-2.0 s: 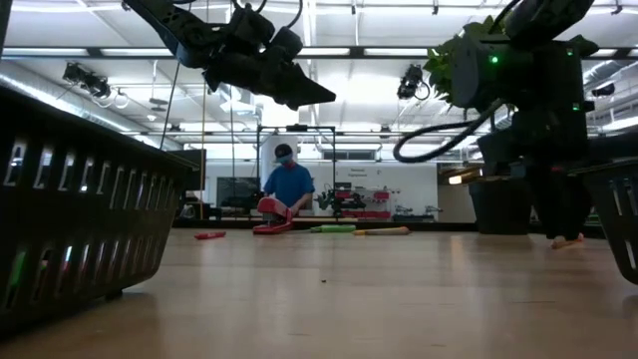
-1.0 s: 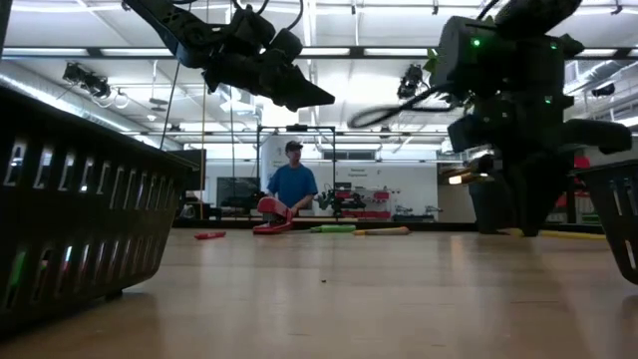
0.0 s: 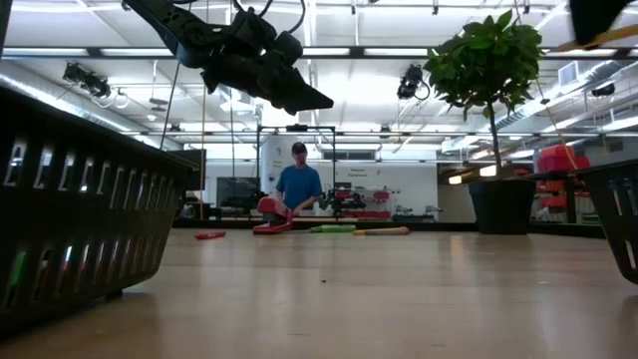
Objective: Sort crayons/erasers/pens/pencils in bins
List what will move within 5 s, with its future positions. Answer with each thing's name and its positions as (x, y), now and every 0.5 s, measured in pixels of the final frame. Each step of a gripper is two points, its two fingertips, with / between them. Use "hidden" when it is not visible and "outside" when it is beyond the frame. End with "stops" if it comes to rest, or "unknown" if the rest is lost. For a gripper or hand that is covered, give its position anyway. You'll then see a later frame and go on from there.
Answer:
robot's left gripper: (333, 103)/(333, 103) (340, 82)/(340, 82) (343, 66)/(343, 66) (341, 81)/(341, 81) (340, 87)/(340, 86) stops
robot's right gripper: (585, 46)/(589, 48) outside outside outside outside outside outside outside outside outside (493, 42)/(503, 52)

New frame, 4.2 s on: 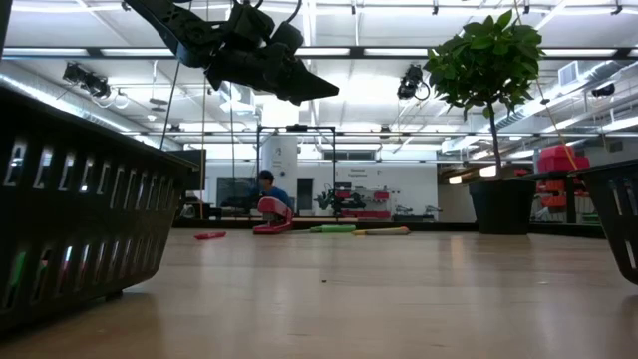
robot's left gripper: (339, 90)/(339, 90) (339, 90)/(339, 90) (342, 81)/(342, 81) (335, 93)/(334, 93) (325, 106)/(325, 106) (300, 109)/(300, 108) (278, 84)/(278, 83) (270, 87)/(270, 87) stops
robot's right gripper: outside (608, 8)/(619, 26) (444, 44)/(452, 53) (409, 119)/(414, 121) (394, 172)/(395, 171) (386, 204)/(386, 203) (378, 205)/(378, 204) (400, 214)/(399, 214) (396, 224)/(396, 223) (401, 236)/(400, 235) (396, 229)/(395, 229)

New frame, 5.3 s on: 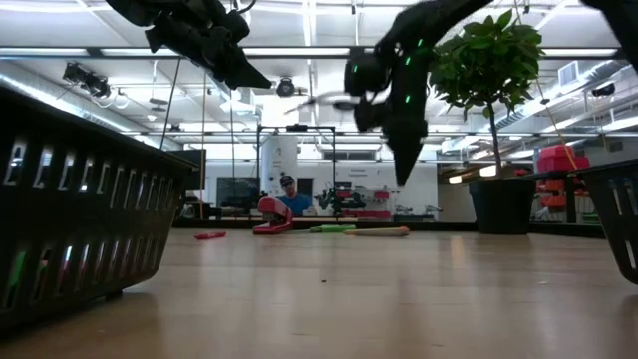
grey pen: (380, 233) (377, 234) (375, 235) (374, 235) (374, 235) (374, 235) (375, 229) (382, 198) (442, 156) (538, 108) (614, 69)
robot's left gripper: (272, 86)/(272, 85) (273, 83)/(273, 83) (278, 88)/(278, 87) (273, 96)/(273, 96) (274, 95)/(274, 94) (277, 102)/(277, 101) stops
robot's right gripper: (399, 188)/(399, 188) (442, 127)/(442, 127) (384, 184)/(387, 187) (405, 227)/(405, 226) (394, 227)/(394, 226) (396, 244)/(396, 243) (398, 246)/(399, 246) (395, 216)/(396, 217) (452, 126)/(453, 129) outside outside

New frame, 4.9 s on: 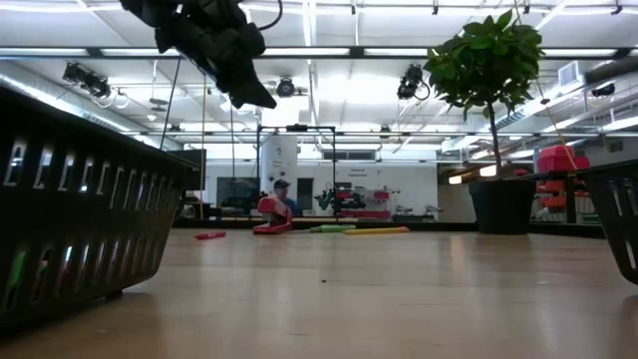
yellow pencil with red eraser cap: (377, 230) (377, 230) (377, 230) (377, 230) (377, 230) (377, 230) (377, 230) (377, 230) (387, 231) stops
robot's left gripper: (276, 105)/(276, 104) (278, 126)/(278, 126) (283, 106)/(283, 104) (276, 87)/(274, 84) (282, 81)/(281, 78) (298, 66)/(297, 65) (284, 75)/(284, 75) (288, 69)/(289, 70) (274, 85)/(275, 86) (274, 79)/(275, 79) (273, 84)/(274, 85)
robot's right gripper: outside outside outside outside (553, 59)/(543, 75) (360, 166)/(367, 170) (355, 180)/(357, 181) (356, 206)/(355, 206) (360, 232)/(358, 231) (355, 214)/(354, 214) (365, 237)/(364, 236)

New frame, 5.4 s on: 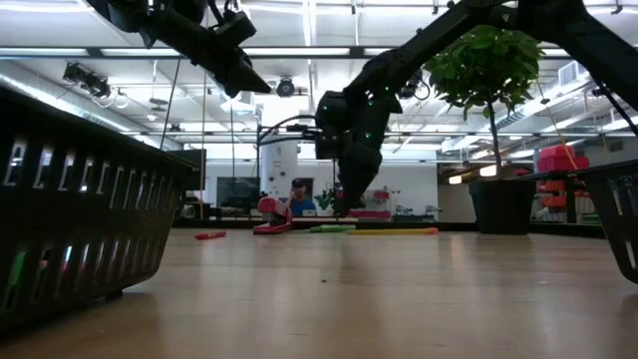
yellow pencil with red eraser cap: (392, 231) (392, 231) (394, 232) (395, 233) (396, 234) (401, 234) (403, 234) (403, 234) (405, 233) (399, 183) (445, 109)
robot's left gripper: (271, 89)/(271, 90) (270, 91)/(270, 91) (270, 90)/(270, 91) (270, 91)/(270, 91) (269, 95)/(269, 95) (256, 115)/(257, 116) (254, 123)/(254, 123) (255, 122)/(256, 122) (253, 124)/(254, 125) stops
robot's right gripper: (342, 211)/(341, 212) (355, 224)/(357, 225) (364, 233)/(366, 233) (360, 233)/(360, 233) (366, 204)/(366, 204) (421, 201)/(420, 200) (460, 230)/(458, 226) (456, 243)/(455, 240) (453, 246)/(454, 246) (439, 197)/(440, 198) (504, 121)/(505, 123)

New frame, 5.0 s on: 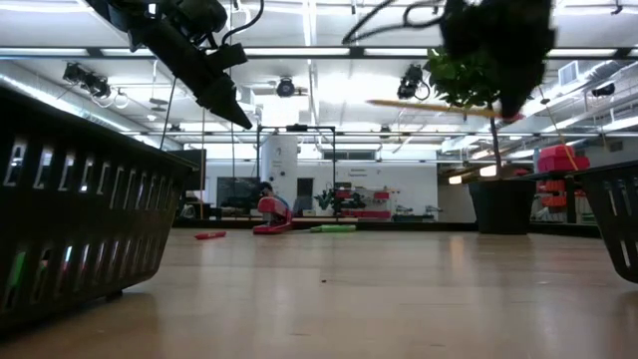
yellow pencil with red eraser cap: (445, 109) (581, 95) hidden hidden hidden hidden hidden hidden hidden hidden hidden
red crayon: (210, 235) (210, 235) (210, 235) (210, 235) (210, 235) (210, 235) (210, 235) (212, 235) (218, 235) (223, 236) (228, 236)
robot's left gripper: (252, 127)/(252, 127) (267, 111)/(267, 110) (289, 113)/(289, 113) (290, 112)/(290, 111) (281, 130)/(282, 130) (237, 172)/(242, 171) (215, 229)/(227, 230) (215, 232)/(228, 232) (215, 229)/(226, 229) (213, 229)/(222, 229) (223, 229)/(231, 227)
robot's right gripper: (504, 121)/(505, 123) outside outside outside outside outside outside outside outside outside outside

